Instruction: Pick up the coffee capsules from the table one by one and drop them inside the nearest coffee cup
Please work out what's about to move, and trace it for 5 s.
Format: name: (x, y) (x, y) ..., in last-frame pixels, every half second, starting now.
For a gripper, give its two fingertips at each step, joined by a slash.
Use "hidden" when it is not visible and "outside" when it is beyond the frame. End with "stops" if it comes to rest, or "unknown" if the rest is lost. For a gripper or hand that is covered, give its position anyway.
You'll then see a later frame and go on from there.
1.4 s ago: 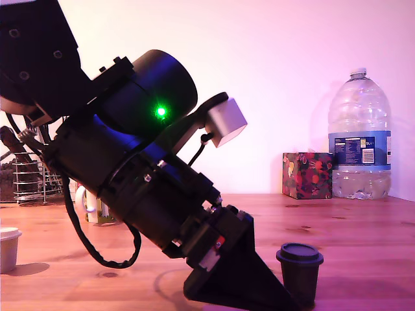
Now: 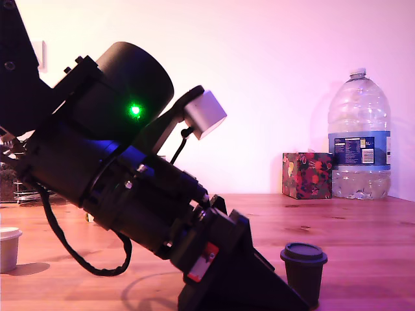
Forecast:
small black lidded cup: (303, 275) (303, 275) (303, 275) (303, 275) (302, 274) (307, 272) (274, 239) (201, 143) (127, 116) (71, 109) (66, 100)
gripper: (274, 276)/outside (269, 266)/(304, 299) (282, 265)/(321, 294) (297, 273)/(338, 301) (306, 286)/(323, 299) (313, 288)/(326, 297) (277, 246)/(288, 252) (207, 153)/(216, 154) (125, 125)/(134, 124) (69, 120)/(79, 119) (63, 114)/(74, 113)

